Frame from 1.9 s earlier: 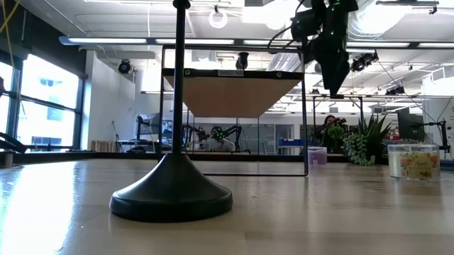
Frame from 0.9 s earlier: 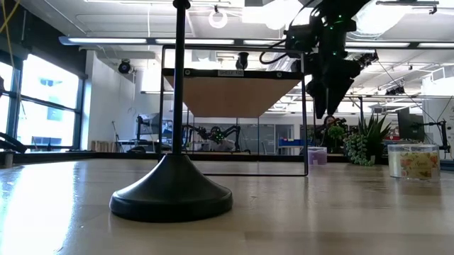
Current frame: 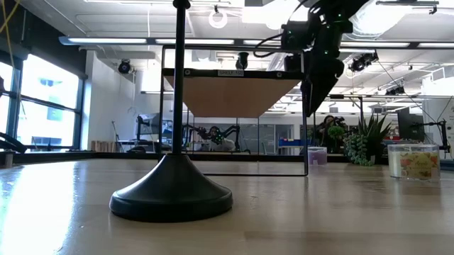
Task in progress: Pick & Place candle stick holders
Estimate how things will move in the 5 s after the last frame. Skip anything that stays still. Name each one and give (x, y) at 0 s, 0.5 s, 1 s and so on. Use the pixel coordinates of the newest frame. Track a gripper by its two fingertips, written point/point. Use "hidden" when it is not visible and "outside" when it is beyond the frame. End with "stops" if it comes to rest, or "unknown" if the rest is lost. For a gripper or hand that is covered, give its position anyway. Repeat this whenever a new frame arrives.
purple candle in glass jar: (317, 156) (317, 156) (317, 156) (317, 156) (317, 156) (317, 156) (317, 156) (317, 153) (317, 148) (317, 144) (319, 90)
robot's right gripper: (311, 111)/(306, 115) (320, 131)/(309, 129) (316, 138)/(305, 135) (316, 138)/(305, 135) (318, 143)/(308, 141) (315, 154)/(306, 151) (318, 161)/(309, 157) (314, 164)/(309, 160) (313, 163)/(310, 161) (316, 149)/(314, 148) (319, 91)/(317, 94)

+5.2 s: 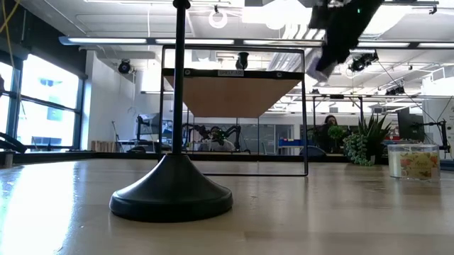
purple candle in glass jar: (319, 69) hidden hidden (297, 1) (296, 1) (296, 1) (296, 1) (296, 1) (296, 1) hidden hidden
robot's right gripper: (316, 69)/(314, 75) outside/(300, 8) outside outside/(292, 3) outside/(292, 2) outside/(290, 3) outside/(290, 3) outside/(290, 2) outside/(289, 1) outside outside

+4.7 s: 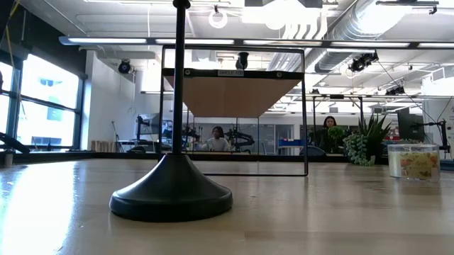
robot's left gripper: outside outside outside outside outside (214, 7)/outside (241, 12)/outside (254, 9)/outside (254, 20)/outside (256, 23)/outside (265, 22)/outside
robot's right gripper: outside outside outside outside outside outside outside outside/(263, 9) outside/(259, 12) outside/(254, 11) outside/(254, 10)

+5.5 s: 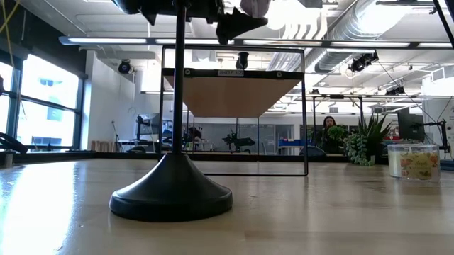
purple candle in glass jar: (255, 4) (255, 5) (255, 5) (255, 5) (255, 5) (255, 5) (255, 5) (255, 5) (255, 5) (253, 15) (250, 42)
robot's left gripper: (265, 21)/outside (268, 29)/(273, 1) (270, 23)/(273, 1) (270, 21)/(272, 4) (270, 21)/(272, 4) (270, 20)/(272, 3) (270, 20)/(272, 3) (270, 20)/(272, 3) (270, 21)/(272, 4) (270, 20)/(273, 4) (270, 21)/outside
robot's right gripper: outside/(253, 10) outside/(253, 9) outside/(253, 10) outside/(253, 9) outside/(252, 11) outside/(251, 10) outside/(245, 7) stops

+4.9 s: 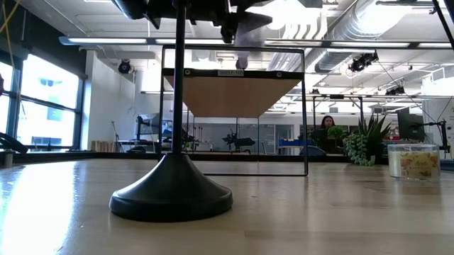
purple candle in glass jar: (250, 35) (252, 63) (253, 65) (253, 65) (253, 65) (253, 65) (253, 65) (252, 65) (251, 65) (249, 65) (236, 68)
robot's left gripper: (269, 20)/outside (269, 23)/outside outside outside outside outside outside outside outside (152, 6)/outside (152, 6)/outside
robot's right gripper: outside/(243, 8) (249, 4)/(243, 13) outside outside outside outside/(295, 14) (302, 28)/(302, 29) (286, 57)/(286, 57) (274, 65)/(274, 65) (266, 67)/(266, 67) (236, 66)/(236, 66)

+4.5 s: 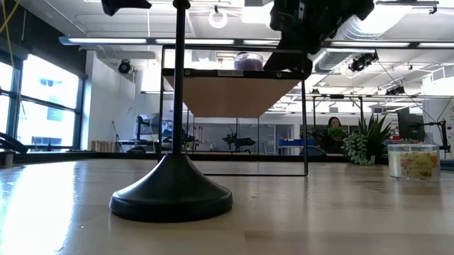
purple candle in glass jar: (249, 65) (235, 68) (221, 70) (209, 72) stops
robot's left gripper: (152, 7)/outside (152, 6)/outside (151, 5)/outside (148, 7)/outside outside outside outside outside outside outside outside
robot's right gripper: (264, 68)/(264, 68) (233, 63)/(233, 63) (222, 41)/(222, 41) outside outside outside outside outside outside outside outside

